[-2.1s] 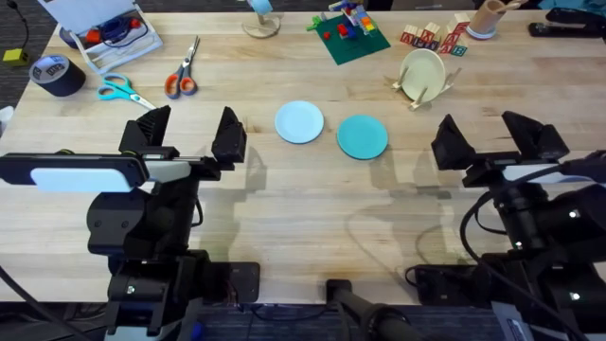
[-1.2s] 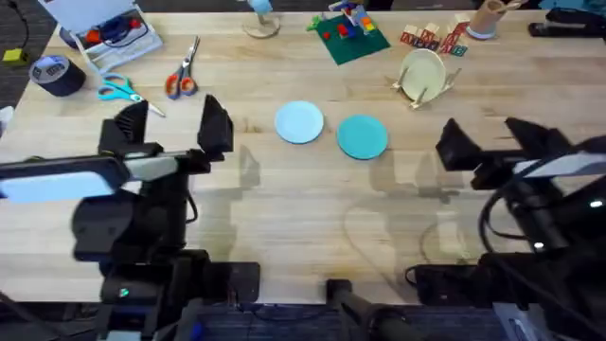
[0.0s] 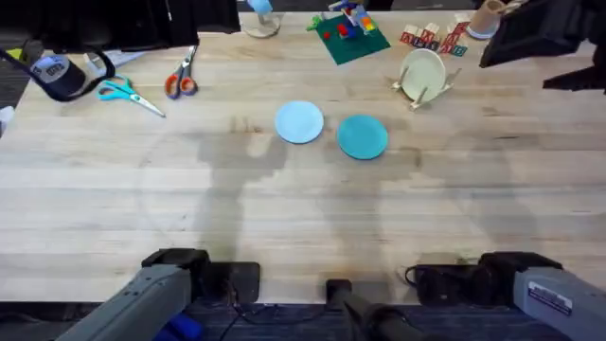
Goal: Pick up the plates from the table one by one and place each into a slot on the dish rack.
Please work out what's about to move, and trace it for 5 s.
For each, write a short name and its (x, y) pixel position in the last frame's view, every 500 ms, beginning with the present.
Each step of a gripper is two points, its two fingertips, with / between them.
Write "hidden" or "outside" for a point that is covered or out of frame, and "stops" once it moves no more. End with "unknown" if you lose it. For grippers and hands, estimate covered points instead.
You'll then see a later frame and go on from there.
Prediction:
robot's left gripper: (161, 30)/(224, 20) (166, 35)/(225, 26) (194, 27)/(194, 27) (222, 13)/(222, 13) (265, 30)/(265, 30) (277, 53)/(277, 53) (276, 54)/(276, 54) (274, 56)/(274, 56) (276, 81)/(276, 81) (280, 103)/(280, 103) (282, 116)/(282, 116)

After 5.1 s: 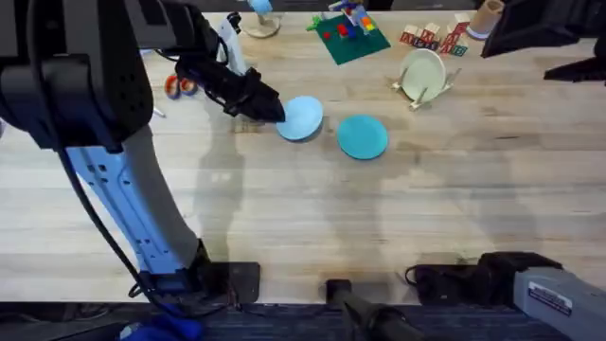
robot's left gripper: (282, 116)/(282, 116) (282, 116)/(282, 116) (283, 117)/(283, 117) (283, 117)/(283, 117) (283, 116)/(283, 116) (283, 116)/(283, 116) (283, 116)/(283, 116) (283, 116)/(283, 116) (282, 116)/(282, 116) (277, 112)/(277, 111) (248, 77)/(249, 77)
robot's right gripper: (492, 50)/(551, 71) (489, 50)/(546, 72) (444, 58)/(491, 82) (356, 68)/(399, 83) (303, 93)/(338, 105) (291, 103)/(326, 115) (286, 100)/(319, 112) (296, 104)/(316, 112) (308, 119)/(308, 119) (303, 121)/(303, 121) (307, 116)/(307, 116)

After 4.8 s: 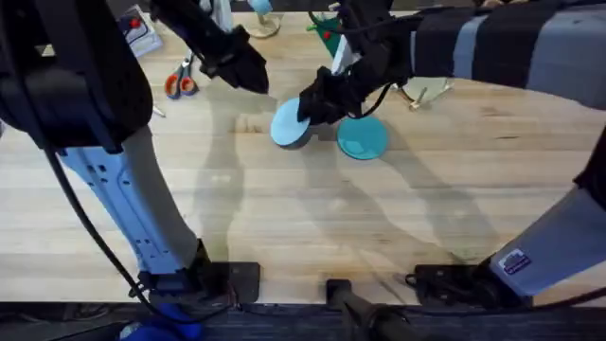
light blue plate: (291, 121) (304, 98) (330, 69) (355, 41) (381, 12) (425, 5) (465, 0) (487, 0) (484, 6) (476, 13) (469, 20)
robot's left gripper: (265, 88)/(265, 88) (209, 61)/(249, 54) (205, 56)/(246, 50) stops
robot's right gripper: (304, 119)/(304, 119) (318, 95)/(318, 95) (334, 72)/(334, 72) (378, 11)/(378, 11) (402, 3)/(402, 3) outside outside outside outside outside (487, 14)/(487, 14)

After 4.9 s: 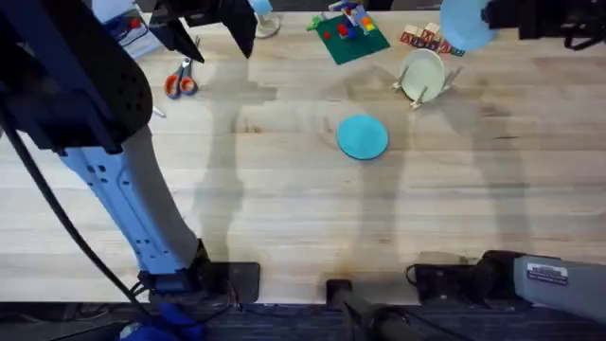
light blue plate: (469, 19) (471, 23) (470, 35) (470, 47) (470, 53) (468, 54) (463, 55) (460, 49) (454, 51) (449, 58) (441, 67)
robot's right gripper: (488, 11)/(488, 11) (488, 16)/(488, 16) (483, 31)/(483, 31) (485, 47)/(485, 47) (486, 48)/(486, 48) (480, 51)/(480, 51) (479, 50)/(479, 50) (478, 42)/(478, 42) (468, 47)/(468, 47) (463, 52)/(463, 52) (456, 60)/(456, 60)

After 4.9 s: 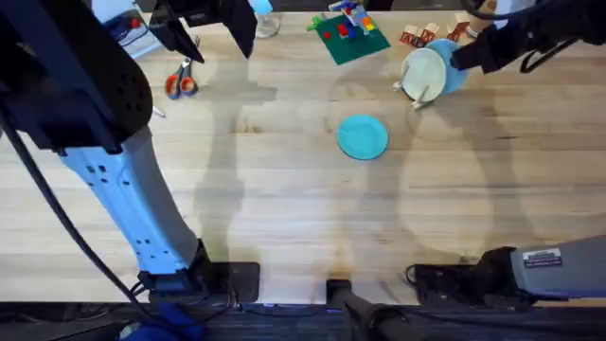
light blue plate: (442, 66) (438, 72) (431, 71) stops
robot's left gripper: (204, 57)/(246, 50) (204, 57)/(246, 50) (204, 57)/(246, 50) (204, 57)/(246, 50) (204, 57)/(246, 50) (204, 57)/(246, 50) (204, 57)/(246, 50) (212, 55)/(252, 46) (256, 53)/(292, 31) (298, 54)/(351, 43) (323, 50)/(384, 45)
robot's right gripper: (455, 60)/(456, 60) (453, 61)/(456, 60) (452, 62)/(458, 58) (469, 39)/(477, 34) (472, 49)/(524, 18) (480, 39)/(536, 5) stops

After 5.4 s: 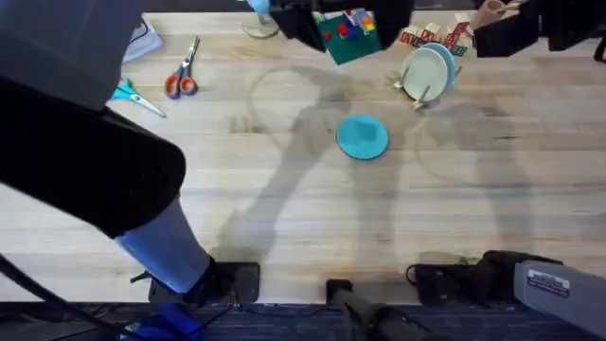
robot's left gripper: (328, 45)/(382, 39) (376, 32)/(376, 32) (352, 40)/(352, 40) (354, 89)/(354, 89) (356, 104)/(356, 104) (351, 119)/(351, 119) (344, 133)/(344, 133) (346, 142)/(346, 142) stops
robot's right gripper: (479, 36)/(536, 9) (479, 36)/(536, 9) (479, 36)/(536, 9) (479, 36)/(536, 9) (479, 36)/(536, 9) (479, 36)/(536, 9) (478, 39)/(535, 12) (475, 51)/(530, 26) (473, 65)/(525, 41) stops

